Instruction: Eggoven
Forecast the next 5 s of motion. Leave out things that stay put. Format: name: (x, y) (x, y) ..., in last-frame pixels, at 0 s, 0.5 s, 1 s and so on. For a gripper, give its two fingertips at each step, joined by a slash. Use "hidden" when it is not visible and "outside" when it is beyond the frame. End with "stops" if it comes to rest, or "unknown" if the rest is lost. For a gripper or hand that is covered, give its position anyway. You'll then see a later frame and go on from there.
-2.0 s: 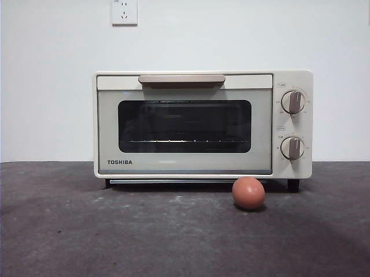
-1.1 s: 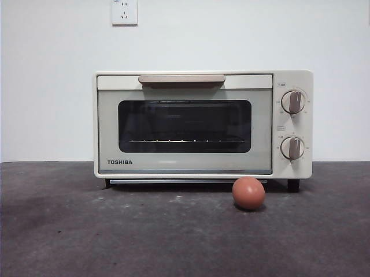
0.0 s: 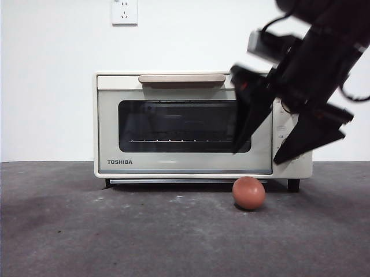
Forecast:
brown egg: (249, 193) (249, 193) (251, 192) (255, 150) (295, 25) (312, 0) (312, 0) (311, 0) (303, 7) (266, 45) (234, 103)
oven door with glass window: (184, 124) (184, 124) (184, 124) (184, 124) (184, 124) (184, 124) (184, 124) (184, 127) (184, 147) (183, 184) (183, 184)
left gripper: outside outside outside (22, 23)/(27, 17) (126, 30)/(130, 26) (162, 66)/(165, 63) (169, 77)/(172, 73) (183, 84)/(187, 80) (188, 90)/(193, 86) (134, 42)/(138, 37) (67, 66)/(72, 61)
right gripper: (234, 153)/(275, 163) (221, 189)/(263, 191) (234, 201)/(264, 203) (235, 159)/(270, 161) (271, 30)/(302, 46) (287, 1)/(317, 20) (287, 1)/(317, 20) (287, 1)/(317, 19) (279, 9)/(309, 26) (244, 49)/(274, 63) (215, 106)/(243, 114)

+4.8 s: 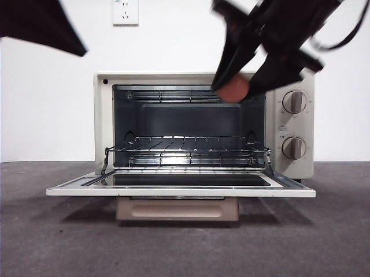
brown egg: (232, 87) (236, 129) (233, 135) (232, 136) (232, 136) (232, 136) (232, 135) (234, 132) (232, 127) (227, 126) (226, 129)
oven door with glass window: (183, 184) (183, 184) (183, 184) (183, 184) (183, 184) (183, 184) (183, 184) (184, 176) (184, 153) (185, 126) (186, 124)
left gripper: (82, 56)/(87, 51) (42, 82)/(47, 76) (42, 82)/(47, 76) (45, 78)/(51, 72) (61, 125)/(65, 121) (69, 178)/(74, 173) (74, 197)/(79, 193) (82, 193)/(86, 188) (97, 170)/(100, 166) (111, 133)/(112, 129) (104, 104)/(106, 100)
right gripper: (213, 89)/(243, 98) (219, 134)/(243, 141) (216, 139)/(242, 146) (215, 120)/(246, 128) (242, 24)/(278, 41) outside outside outside outside outside outside

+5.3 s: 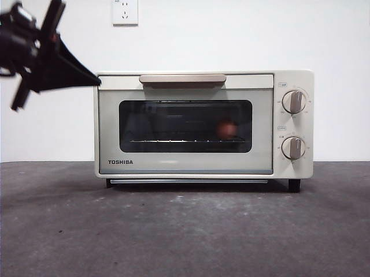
left gripper: (99, 85)/(101, 81) (62, 41)/(66, 36) (33, 25)/(38, 19) (24, 26)/(29, 20) outside outside outside outside outside outside outside
right gripper: outside outside (306, 13)/(313, 18) (286, 9)/(292, 16) outside outside outside outside outside outside outside

